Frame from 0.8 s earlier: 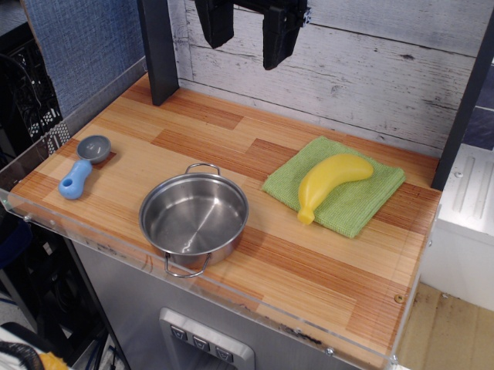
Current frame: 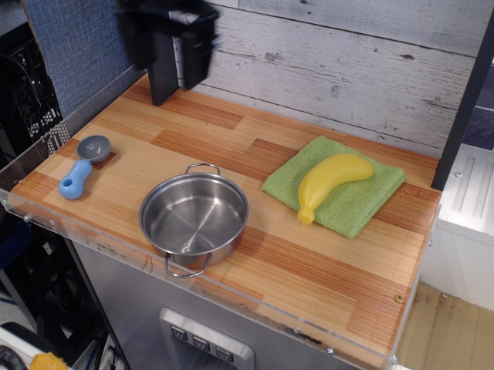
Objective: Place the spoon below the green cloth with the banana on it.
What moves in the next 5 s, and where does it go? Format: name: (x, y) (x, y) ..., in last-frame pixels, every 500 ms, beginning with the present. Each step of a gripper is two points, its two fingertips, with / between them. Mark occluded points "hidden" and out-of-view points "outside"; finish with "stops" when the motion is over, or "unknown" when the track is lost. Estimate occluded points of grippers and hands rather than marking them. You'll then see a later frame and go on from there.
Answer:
spoon with blue handle and gray scoop: (85, 166) (85, 166) (85, 166) (86, 164) (89, 158) (92, 151) (102, 119) (208, 164) (289, 225) (304, 262) (312, 250)
black robot gripper: (141, 66)/(193, 86) (104, 104)/(152, 122) (67, 141)/(111, 157) (39, 171)/(79, 185) (50, 170)/(83, 182) (60, 170)/(87, 180) (74, 141)/(100, 150) (172, 185)/(196, 201) (247, 246)/(269, 270) (263, 282)/(284, 307) (272, 271)/(294, 292)

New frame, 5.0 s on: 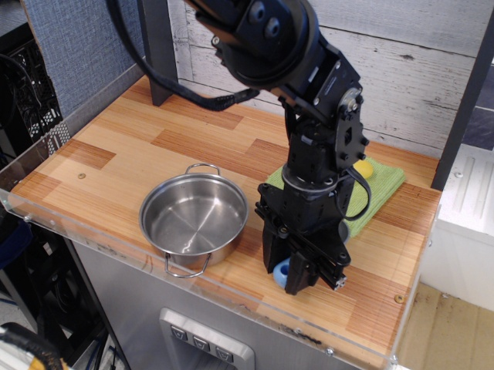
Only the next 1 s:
black robot gripper: (272, 271)/(294, 292) (229, 206)/(268, 233) (185, 142)/(243, 174)

